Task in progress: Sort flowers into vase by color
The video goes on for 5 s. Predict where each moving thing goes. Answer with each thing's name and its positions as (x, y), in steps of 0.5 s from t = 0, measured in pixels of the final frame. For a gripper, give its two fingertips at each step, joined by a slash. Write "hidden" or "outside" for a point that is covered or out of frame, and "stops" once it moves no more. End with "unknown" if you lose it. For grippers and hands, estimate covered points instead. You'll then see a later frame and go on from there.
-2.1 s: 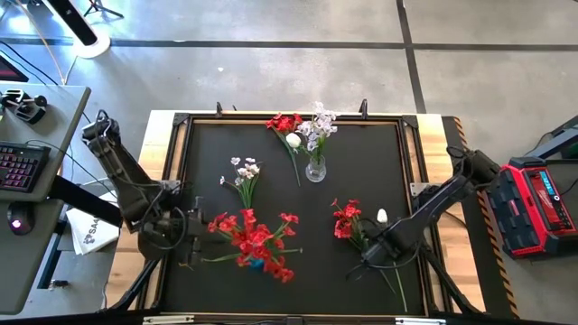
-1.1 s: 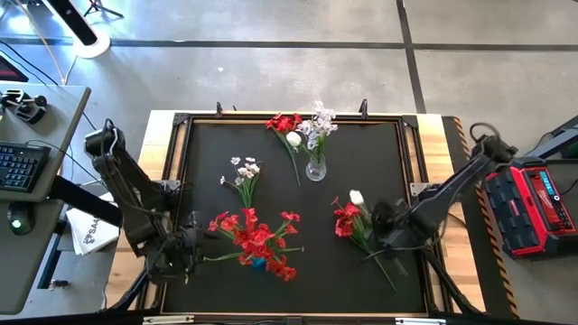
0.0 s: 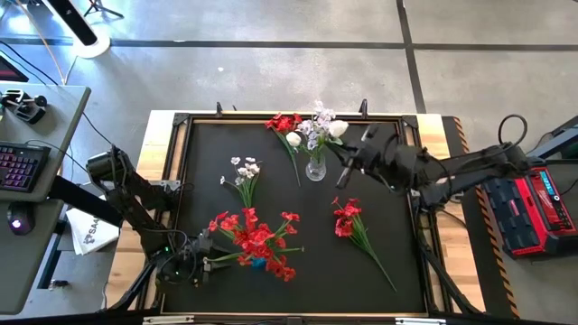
white tulip: (340, 142) (331, 128) (333, 137) (335, 145) (328, 153) (327, 160) stops
red flower bunch: (356, 233) (356, 233) (356, 233) (356, 233) (356, 233) (356, 233) (356, 233) (356, 233) (342, 244) (326, 258) (309, 272)
left gripper: (233, 252)/(229, 266) (233, 252)/(229, 266) (233, 252)/(229, 266) (233, 252)/(229, 266) (232, 251)/(228, 265) (231, 249)/(228, 265) (231, 249)/(228, 265) (231, 249)/(228, 265) (226, 258)/(221, 275) (219, 269)/(214, 288) (212, 281)/(206, 302)
right gripper: (328, 146)/(330, 143) (325, 135)/(327, 132) (325, 146)/(327, 143) (325, 157)/(327, 154) (337, 163)/(342, 148) (344, 184)/(350, 169) (351, 215)/(360, 203) (359, 246)/(370, 237) (348, 260)/(357, 253) (334, 270)/(338, 265) (319, 281)/(319, 277)

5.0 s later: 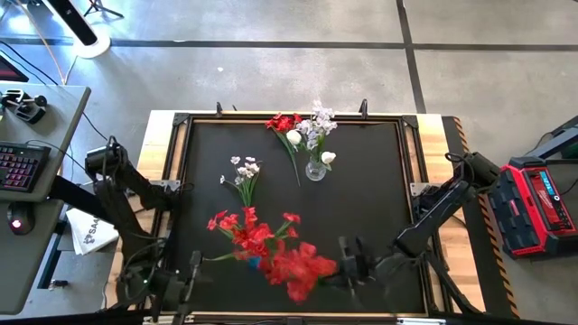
red flower bunch: (309, 272) (340, 289) (350, 291) (344, 282) (323, 263) (308, 251) (300, 248) (267, 243) (234, 238) (210, 233) (238, 293)
left gripper: (212, 281)/(206, 302) (241, 278)/(238, 301) (263, 271)/(262, 296) (281, 261)/(280, 288) (297, 249)/(297, 275) (307, 239)/(307, 257) (300, 246)/(301, 250) (271, 247)/(272, 251) (243, 248)/(244, 251) (219, 248)/(221, 252) (243, 283)/(242, 287)
right gripper: (319, 281)/(319, 277) (322, 285)/(321, 282) (320, 281)/(318, 278) (314, 271)/(313, 268) (304, 257)/(304, 253) (301, 250)/(301, 246) (302, 254)/(302, 247) (310, 263)/(309, 251) (317, 272)/(316, 255) (323, 280)/(322, 258) (323, 280)/(322, 258)

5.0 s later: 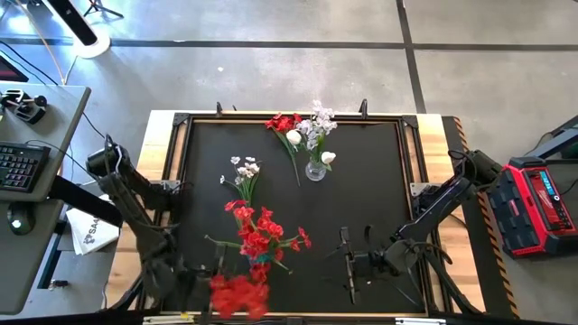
red flower bunch: (238, 293) (215, 242) (220, 238) (234, 239) (241, 241) (240, 242) (239, 243) (243, 242) (245, 242) (241, 245) (247, 244)
left gripper: (243, 283)/(242, 287) (238, 244)/(238, 247) (243, 243)/(243, 247) (247, 242)/(247, 245) stops

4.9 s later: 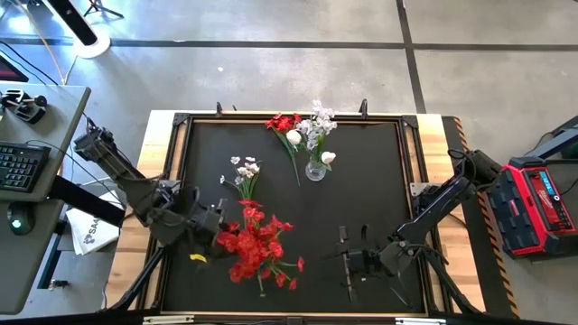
red flower bunch: (245, 245) (254, 243) (250, 251) (247, 255) (248, 256) (251, 256) (248, 257) (248, 257) (247, 260) (248, 257) (244, 266)
small white flower bunch: (244, 181) (244, 181) (244, 181) (244, 181) (244, 181) (244, 181) (250, 182) (254, 184) (254, 184) (250, 194) (285, 211)
left gripper: (246, 241)/(244, 245) (256, 241)/(253, 247) (247, 230)/(240, 243) (237, 214)/(233, 229) (233, 202)/(234, 217) (240, 209)/(238, 227) (247, 202)/(246, 223) (253, 203)/(247, 223) (239, 215)/(234, 233) (232, 228)/(224, 245) (229, 235)/(219, 251)
right gripper: (318, 279)/(316, 259) (318, 279)/(316, 259) (318, 279)/(316, 259) (316, 266)/(317, 248) (317, 254)/(320, 239) (322, 274)/(325, 256) (319, 269)/(321, 252) (302, 256)/(303, 240) (263, 228)/(265, 212) (267, 221)/(269, 213) (308, 231)/(311, 227)

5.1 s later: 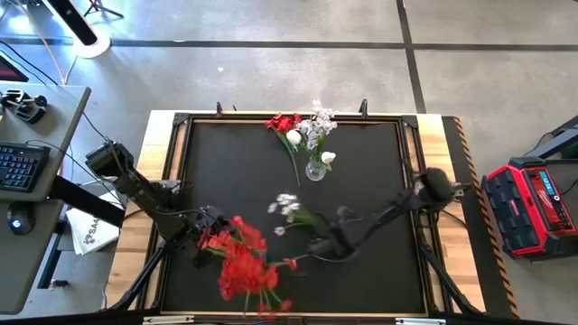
red flower bunch: (243, 269) (252, 257) stops
small white flower bunch: (297, 216) (323, 219) (324, 221) (333, 201) (342, 181) (342, 157) (331, 126) (323, 125) (319, 140) stops
right gripper: (322, 236)/(324, 232) (347, 237)/(350, 234) (330, 233)/(337, 225) (336, 211)/(341, 205) (341, 190)/(345, 185) (339, 168)/(341, 164) (323, 144)/(325, 141) (319, 148)/(321, 144) (331, 152)/(342, 137) (315, 182)/(321, 167) (299, 213)/(299, 196)

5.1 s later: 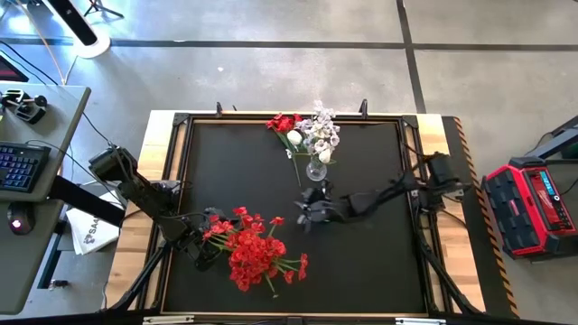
red flower bunch: (286, 137) (286, 137) (286, 137) (286, 139) (286, 140) (271, 147) (271, 171) (284, 193) (287, 196) (292, 211) (299, 248)
left gripper: (233, 238)/(224, 253) (233, 238)/(224, 253) (233, 238)/(224, 253) (233, 238)/(224, 253) (233, 238)/(224, 253) (233, 238)/(224, 253) (233, 238)/(224, 253) (233, 238)/(224, 253) (233, 238)/(224, 253) (227, 237)/(219, 253) (215, 234)/(210, 255)
right gripper: (296, 219)/(294, 202) (291, 186)/(304, 179) (294, 183)/(300, 181) (297, 198)/(309, 192) (294, 186)/(303, 182) (291, 182)/(295, 180) (301, 202)/(305, 199) (309, 219)/(316, 214) (301, 214)/(309, 206) (307, 220)/(311, 216) (330, 259)/(331, 255)

